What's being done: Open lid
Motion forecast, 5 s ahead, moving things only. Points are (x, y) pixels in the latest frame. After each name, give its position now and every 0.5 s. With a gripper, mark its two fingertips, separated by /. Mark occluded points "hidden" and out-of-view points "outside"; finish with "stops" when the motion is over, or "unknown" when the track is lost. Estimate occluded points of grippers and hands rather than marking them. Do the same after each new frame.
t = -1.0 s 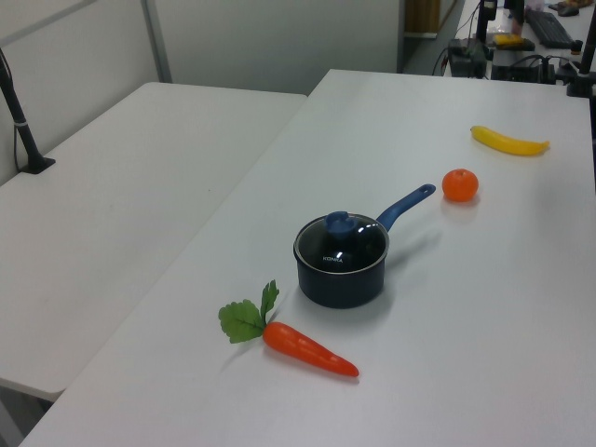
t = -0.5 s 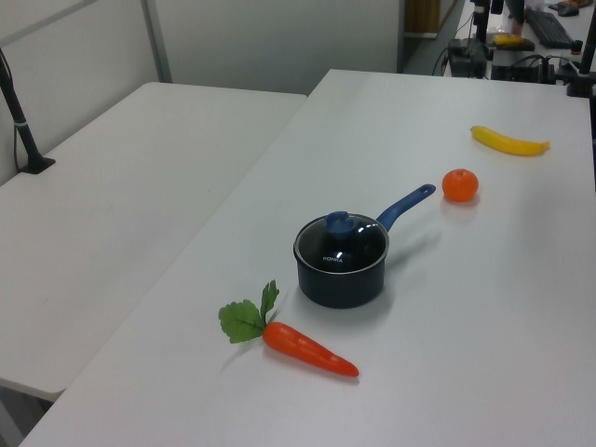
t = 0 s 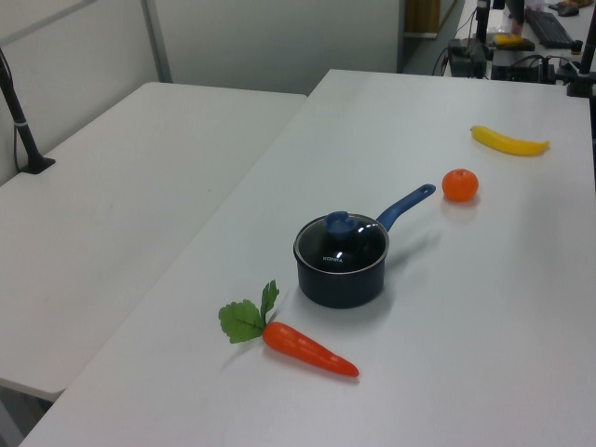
gripper: (497, 10)/(481, 21) (465, 33)/(451, 46) (403, 83)/(379, 94) (375, 161)/(349, 176) (367, 200)/(337, 219) (356, 206)/(327, 224) (354, 213)/(329, 228) (351, 215)/(330, 228) (354, 215)/(328, 230) (352, 224)/(331, 238) (350, 222)/(331, 234)

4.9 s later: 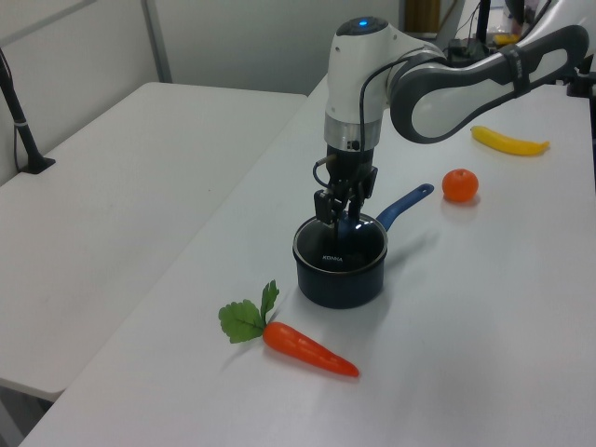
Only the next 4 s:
glass lid with blue knob: (340, 241) (334, 215) (343, 172) (373, 161) (374, 178) (372, 186) stops
gripper: (351, 223)/(331, 236) (345, 196)/(325, 207) (353, 157)/(334, 166) (384, 145)/(366, 154) (384, 164)/(367, 172) (381, 173)/(364, 181) (384, 176)/(363, 185) (388, 138)/(360, 149) (437, 72)/(413, 85)

